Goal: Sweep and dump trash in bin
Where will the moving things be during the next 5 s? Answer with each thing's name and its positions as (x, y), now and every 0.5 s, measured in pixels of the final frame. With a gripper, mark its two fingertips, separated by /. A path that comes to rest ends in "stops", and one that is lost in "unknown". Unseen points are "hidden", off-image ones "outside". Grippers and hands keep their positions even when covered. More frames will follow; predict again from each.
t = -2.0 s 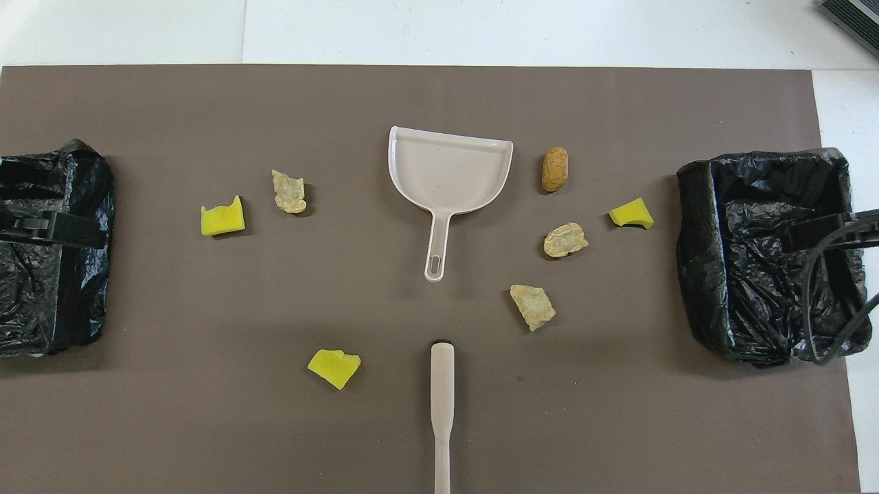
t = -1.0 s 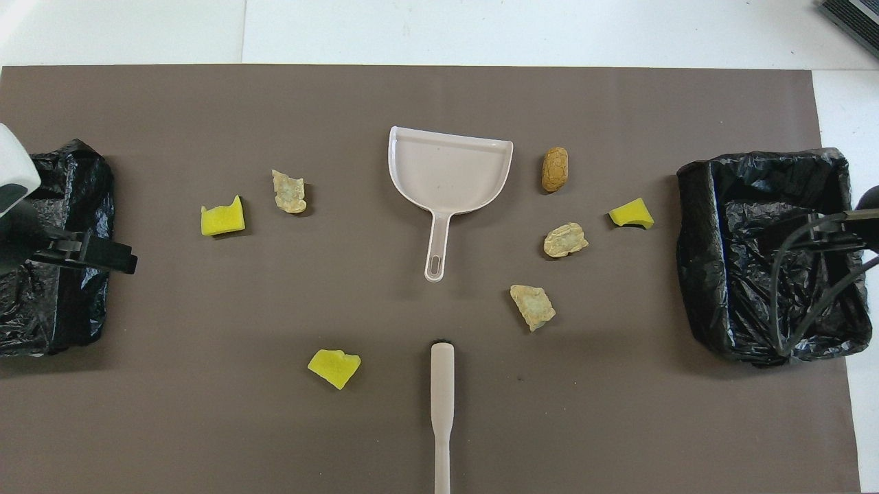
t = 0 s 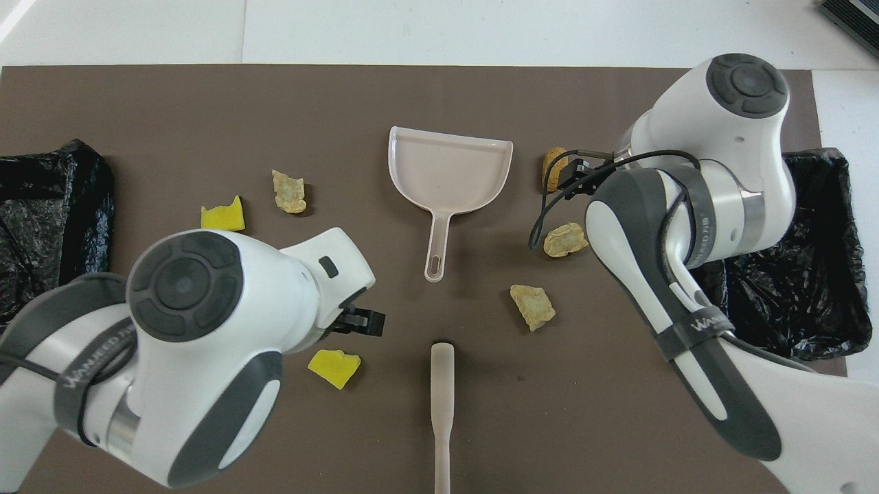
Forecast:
beige dustpan: (448, 182) (448, 182) (448, 182) (448, 182) (448, 182) (454, 182) (459, 158) (497, 145) (505, 196) (488, 266) (466, 302)
beige hand brush: (442, 423) (442, 423) (442, 423) (442, 423) (442, 423) (441, 425) (421, 422) (342, 346) (234, 278) (174, 245) (203, 237)
yellow sponge piece: (222, 218) (222, 218) (222, 218) (222, 218) (222, 218) (222, 218) (222, 218) (222, 218) (222, 218) (222, 218) (244, 222)
robot's left gripper: (360, 317)/(297, 305) (435, 396)/(378, 382) (465, 448)/(412, 431) (466, 462)/(415, 446) (463, 459)/(421, 447) (449, 454)/(434, 451) (431, 457)/(416, 455) (360, 378)/(343, 378) (235, 287)/(218, 287) (158, 276)/(143, 274) (196, 253)/(182, 250)
robot's right gripper: (626, 204)/(571, 192) (553, 204)/(502, 192) (516, 218)/(466, 204) (468, 235)/(419, 216) (459, 246)/(413, 229) (447, 242)/(430, 236) (463, 219)/(445, 215) (537, 208)/(517, 213) (582, 238)/(570, 253) (568, 270)/(565, 288) (549, 293)/(549, 312)

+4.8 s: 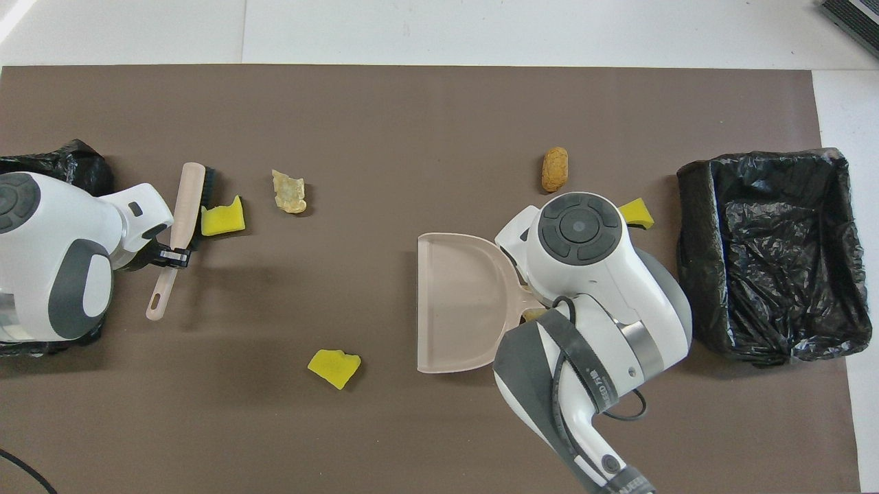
beige dustpan: (474, 302) (452, 303) (441, 301) (442, 302) (442, 300) (442, 299) (442, 299) (442, 299) (442, 299) (444, 301) (448, 307)
beige hand brush: (181, 237) (243, 237) (295, 262) (291, 223) (315, 234) (326, 271) (294, 269) (350, 304) (393, 339) (382, 366) (356, 403)
yellow sponge piece: (222, 218) (281, 228) (337, 257) (346, 263) (346, 263) (354, 282) (351, 278) (406, 305) (445, 323) (450, 328) (454, 333)
pale pastry piece: (288, 192) (306, 192) (363, 205) (369, 208) (375, 215) (387, 241) (381, 239) (422, 262) (443, 278) (442, 282) (442, 287)
robot's left gripper: (180, 260)/(165, 258) (241, 260)/(227, 255) (291, 286)/(279, 279) (282, 250)/(270, 243) (304, 247)/(294, 238) (305, 288)/(295, 277) (280, 293)/(267, 287) (335, 312)/(323, 305) (397, 374)/(384, 368) (400, 383)/(385, 386) (374, 414)/(361, 425)
robot's right gripper: (554, 288)/(554, 307) (529, 300)/(527, 319) (517, 302)/(515, 320) (518, 303)/(516, 320) (519, 303)/(516, 320) (519, 303)/(516, 320) (519, 303)/(516, 320) (519, 303)/(516, 320) (519, 303)/(516, 320) (519, 303)/(516, 320) (524, 297)/(524, 315)

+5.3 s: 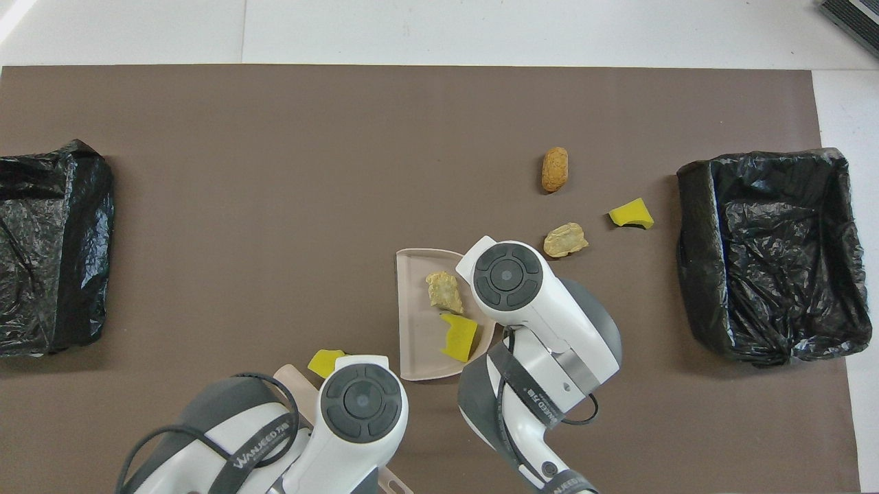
beige dustpan: (450, 312) (450, 312) (452, 312) (452, 312) (457, 307) (472, 294) (548, 265) (705, 244) (829, 240) (864, 260) (867, 270)
beige hand brush: (345, 429) (343, 418) (356, 397) (387, 384) (401, 372) (373, 349) (399, 386) (418, 419) (425, 425) stops
yellow sponge piece: (459, 336) (459, 336) (459, 336) (463, 334) (473, 328) (484, 319) (560, 297) (714, 280) (846, 277) hidden hidden
pale pastry piece: (444, 291) (444, 291) (445, 290) (447, 289) (454, 284) (469, 270) (547, 243) (706, 224) (840, 216) (872, 233) (846, 247)
yellow sponge piece: (334, 368) (338, 361) (378, 338) (430, 326) (446, 319) (453, 302) (524, 275) (679, 254) (815, 253) (858, 274) (839, 288)
robot's left gripper: (367, 444)/(355, 457) (366, 440)/(354, 450) (370, 417)/(356, 421) (406, 406)/(392, 405) (411, 390)/(397, 390) (379, 362)/(364, 364) (404, 402)/(389, 403) (440, 454)/(425, 456) (439, 451)/(412, 454) (409, 373)/(358, 388) (356, 319)/(299, 324)
robot's right gripper: (525, 297)/(526, 315) (525, 297)/(526, 315) (526, 298)/(527, 316) (527, 299)/(527, 317) (527, 299)/(527, 317) (545, 291)/(544, 309) (635, 277)/(631, 298) (821, 261)/(818, 282) outside outside outside

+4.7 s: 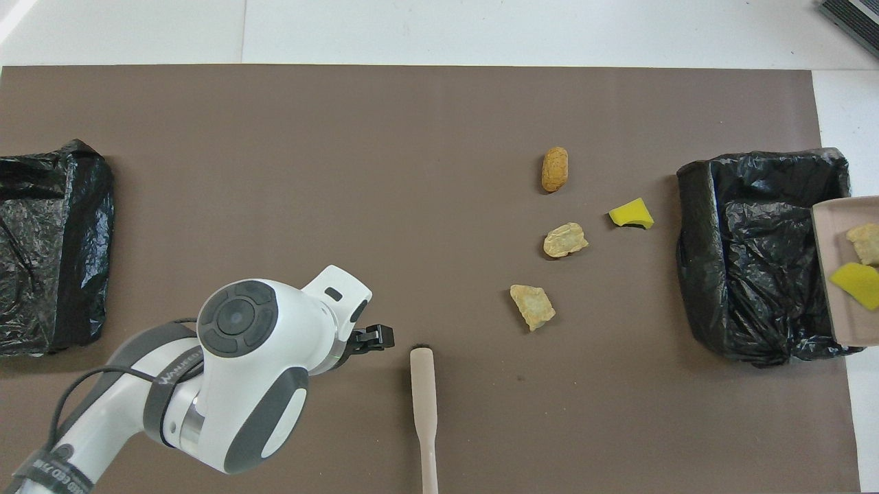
beige dustpan: (867, 270) (867, 270) (867, 264) (870, 252) (841, 220) (681, 176) (556, 168) (452, 171) (410, 191) stops
pale pastry piece: (868, 243) (824, 251) (788, 239) (776, 224) (776, 224) hidden (776, 224) stops
yellow sponge piece: (858, 284) (821, 291) (799, 296) (798, 296) (798, 296) hidden (798, 296) stops
robot's left gripper: (381, 343)/(328, 353) (316, 290)/(257, 292) (189, 250)/(125, 251) (113, 248)/(40, 251) (85, 264)/(7, 269) (66, 264)/outside (69, 265)/outside (70, 264)/outside (69, 260)/outside (69, 262)/outside (68, 270)/outside
robot's right gripper: outside outside outside outside outside (777, 230)/(760, 246) (591, 242)/(572, 248) (463, 237)/(444, 237) (411, 255)/(393, 254) (433, 243)/(386, 245) (453, 274)/(396, 279)

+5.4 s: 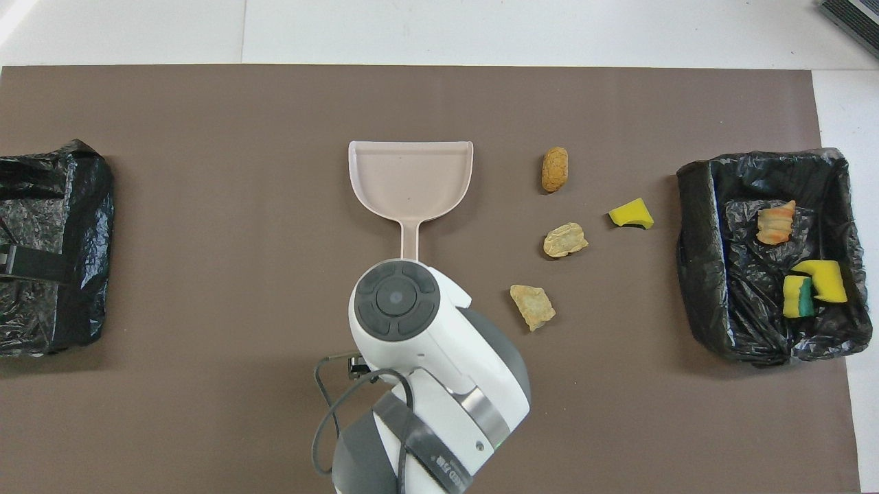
beige dustpan: (411, 193) (411, 193) (411, 193) (411, 193) (411, 193) (411, 193) (411, 193) (411, 193) (414, 191) (415, 185) (400, 176)
beige hand brush: (426, 424) (426, 424) (426, 424) (426, 416) (473, 390) (574, 340) (650, 257) (618, 252) (620, 247) (640, 238) (630, 224)
small yellow sponge wedge: (632, 214) (632, 214) (632, 214) (632, 214) (632, 214) (632, 214) (632, 214) hidden hidden (560, 235) (560, 235)
oval pale pastry piece: (564, 240) (564, 240) (564, 240) (564, 240) (564, 240) (564, 240) (564, 240) (564, 240) (545, 240) (519, 240) (517, 246)
robot's left gripper: (62, 273)/outside (66, 273)/outside (171, 240)/(97, 224) (264, 214)/(203, 195) (373, 216)/(322, 201) (428, 240)/(376, 231) (445, 264)/(395, 255) (442, 271)/(397, 265) (430, 268)/(406, 265) (420, 257)/(403, 255) (395, 249)/(376, 248)
robot's right gripper: (436, 363)/(378, 369) (450, 463)/(396, 469) (452, 492)/outside (436, 478)/(421, 480) (461, 455)/(445, 454) (602, 399)/(585, 401) (682, 300)/(665, 305) (650, 287)/(635, 291) (600, 301)/(585, 304) (680, 300)/(663, 304) (662, 257)/(648, 265)

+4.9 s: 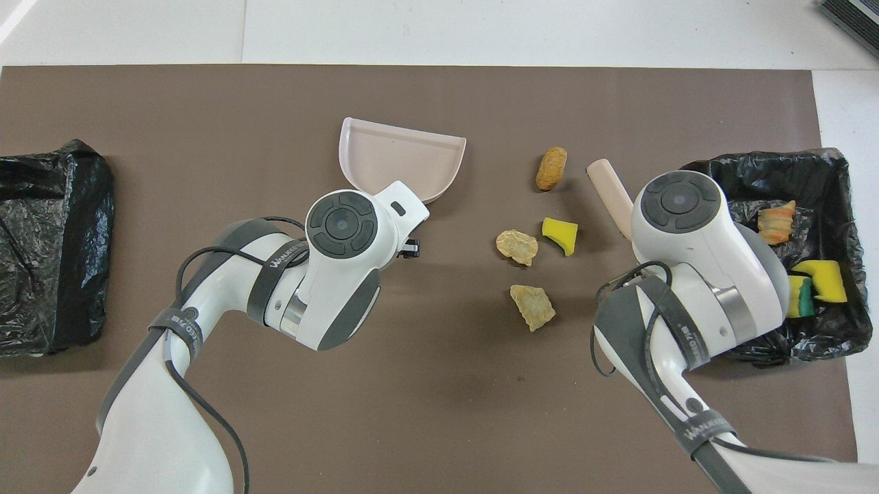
beige dustpan: (400, 176) (401, 176) (402, 176) (388, 161) (355, 173) (335, 211) (353, 228) (379, 236) (400, 242) (407, 251) (414, 260)
beige hand brush: (635, 232) (613, 193) (604, 209) (595, 250) (649, 248) (593, 279) (547, 291) (510, 302) (469, 316) (526, 294) (582, 273)
small yellow sponge wedge: (560, 235) (560, 235) (560, 235) (559, 246) (559, 247) (559, 247) (528, 250) (492, 257) (453, 263) (445, 274) (436, 286)
brown nugget: (551, 169) (551, 169) (546, 177) (528, 217) (527, 220) (527, 220) (522, 218) (513, 216) stops
oval pale pastry piece: (516, 247) (518, 244) (518, 244) (515, 251) (515, 251) (515, 251) (501, 250) (478, 244) (452, 238) (453, 249) (454, 260)
angular pale pastry piece: (532, 306) (532, 306) (532, 306) (532, 306) (532, 306) (532, 306) (523, 307) hidden hidden hidden (503, 322)
robot's left gripper: (389, 249)/(379, 248) (412, 240)/(377, 238) (404, 239)/(387, 238) (378, 228)/(361, 225) (311, 227)/(295, 219) (267, 253)/(254, 240) (268, 252)/(262, 235) (318, 255)/(315, 238) (328, 260)/(325, 243) (337, 263)/(335, 247) (335, 268)/(334, 251)
robot's right gripper: (669, 275)/(655, 282) (646, 228)/(633, 235) (637, 243)/(625, 252) (636, 293)/(623, 301) (682, 299)/(665, 302) (608, 331)/(593, 332) (551, 347)/(536, 346) (507, 353)/(493, 350) (457, 373)/(443, 369) (479, 379)/(463, 375) (617, 333)/(601, 337)

